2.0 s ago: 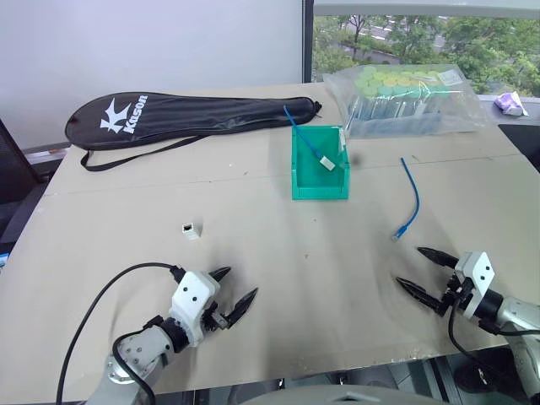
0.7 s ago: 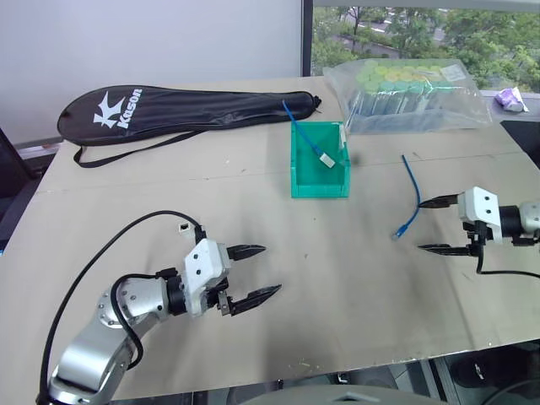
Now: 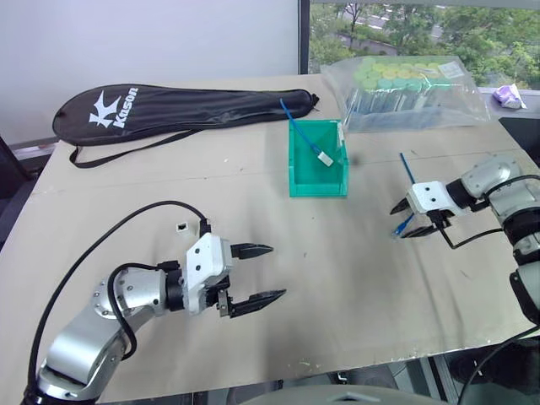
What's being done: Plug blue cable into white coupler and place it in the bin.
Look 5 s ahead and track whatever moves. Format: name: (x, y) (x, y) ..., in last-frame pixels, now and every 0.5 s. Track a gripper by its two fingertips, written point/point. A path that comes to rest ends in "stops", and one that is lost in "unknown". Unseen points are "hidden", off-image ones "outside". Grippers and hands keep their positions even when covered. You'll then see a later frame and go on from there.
blue network cable: (416, 198) (423, 207) (357, 217) (344, 224) (349, 222) (358, 215) (366, 208) (370, 202) (378, 200) (386, 177) (372, 170)
left gripper: (273, 248)/(287, 290) (273, 246)/(287, 287) (237, 243)/(251, 280) (249, 226)/(263, 259) (278, 221)/(288, 246) (304, 224)/(310, 240) (329, 227)/(332, 233) (331, 228)/(333, 233) (330, 230)/(334, 237) (255, 237)/(281, 257) (161, 235)/(198, 231)
right gripper: (390, 213)/(401, 237) (390, 224)/(393, 230) (312, 228)/(314, 234) (309, 204)/(306, 235) (331, 208)/(321, 240) (334, 215)/(325, 241) (338, 222)/(328, 242) (335, 218)/(328, 231) (333, 224)/(330, 230) (336, 201)/(331, 207) (321, 196)/(316, 202)

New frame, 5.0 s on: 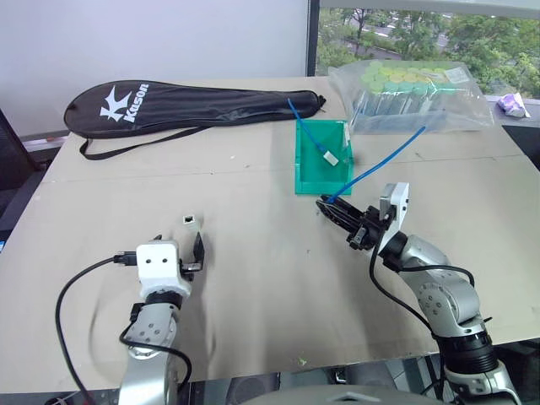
blue network cable: (372, 170) (374, 170) (373, 168) (365, 179) (359, 177) (352, 174) (331, 175) (333, 161) (346, 135) (359, 110) (354, 101)
white coupler: (186, 227) (192, 223) (255, 219) (318, 233) (318, 236) (318, 237) (315, 238) (314, 224) (314, 202) (315, 180) (311, 160)
left gripper: (161, 235)/(198, 231) (181, 222)/(202, 220) (248, 215)/(263, 217) (321, 227)/(324, 239) (321, 229)/(324, 241) (321, 230)/(324, 242) (319, 230)/(321, 243) (306, 226)/(312, 241) (286, 219)/(298, 237) (266, 212)/(284, 233) (260, 190)/(285, 203)
right gripper: (321, 196)/(316, 202) (319, 197)/(313, 204) (315, 197)/(310, 204) (321, 216)/(317, 224) (317, 219)/(316, 228) (316, 219)/(315, 228) (310, 222)/(309, 231) (310, 208)/(308, 217) (313, 183)/(310, 191) (316, 158)/(311, 165) (349, 114)/(344, 122)

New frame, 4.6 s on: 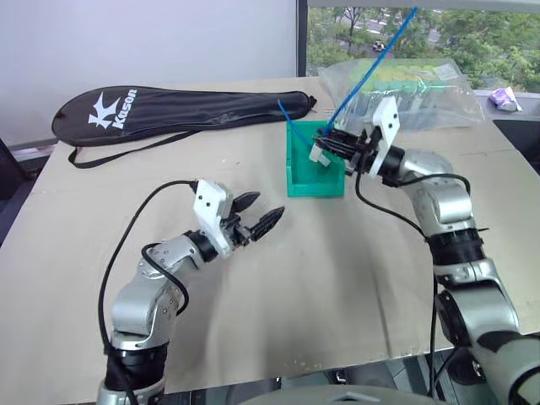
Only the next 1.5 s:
blue network cable: (362, 82) (352, 105) (342, 129) (343, 133)
white coupler: (316, 154) (310, 161) (304, 169) (313, 170)
left gripper: (260, 193)/(284, 207) (260, 189)/(286, 202) (261, 186)/(287, 197) (251, 206)/(277, 220)
right gripper: (317, 130)/(313, 138) (357, 111)/(352, 119) (397, 91)/(391, 100) (386, 163)/(364, 186)

